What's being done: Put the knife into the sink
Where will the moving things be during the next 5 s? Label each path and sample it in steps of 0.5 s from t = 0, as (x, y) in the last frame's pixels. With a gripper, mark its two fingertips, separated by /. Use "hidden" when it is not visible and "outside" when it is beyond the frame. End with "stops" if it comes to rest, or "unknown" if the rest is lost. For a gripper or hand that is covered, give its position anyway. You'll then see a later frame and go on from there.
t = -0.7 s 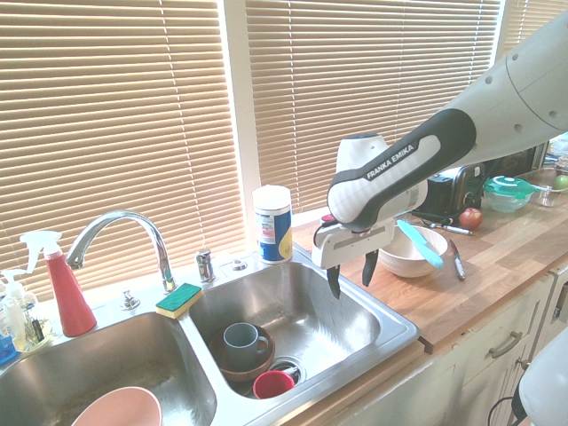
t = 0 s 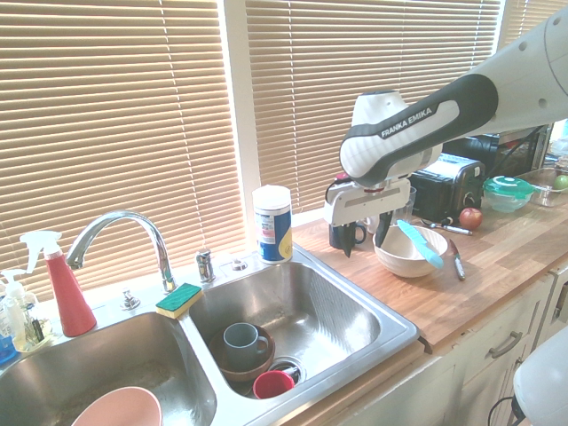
light blue knife: (420, 244) (420, 244) (420, 244) (420, 244) (420, 244) (420, 246) (419, 244) (409, 223) (392, 207) (339, 233) (308, 270)
white gripper with black fingers: (348, 257)/(377, 248) (382, 252)/(413, 246) (412, 248)/(444, 245) (410, 252)/(438, 248) (410, 255)/(431, 251) (414, 255)/(427, 250) (412, 252)/(424, 247) (403, 234)/(412, 229) (388, 221)/(395, 216) (336, 248)/(347, 243) (308, 284)/(319, 279)

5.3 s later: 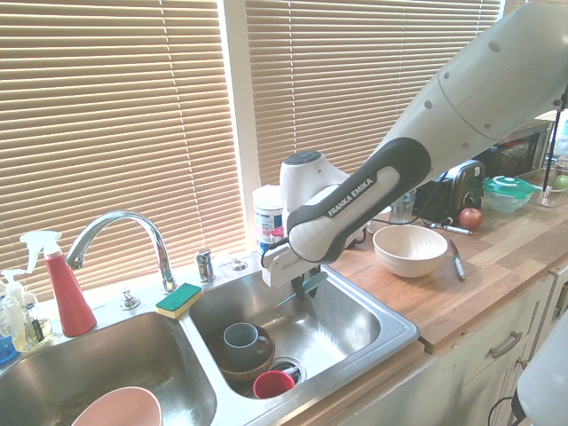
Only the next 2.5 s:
light blue knife: (302, 289) (299, 304) (296, 319) (300, 336) (310, 352) (310, 352)
white gripper with black fingers: (302, 301)/(312, 296) (299, 316)/(309, 311) (296, 331)/(305, 325) (299, 349)/(308, 340) (304, 362)/(312, 352) (304, 362)/(312, 351)

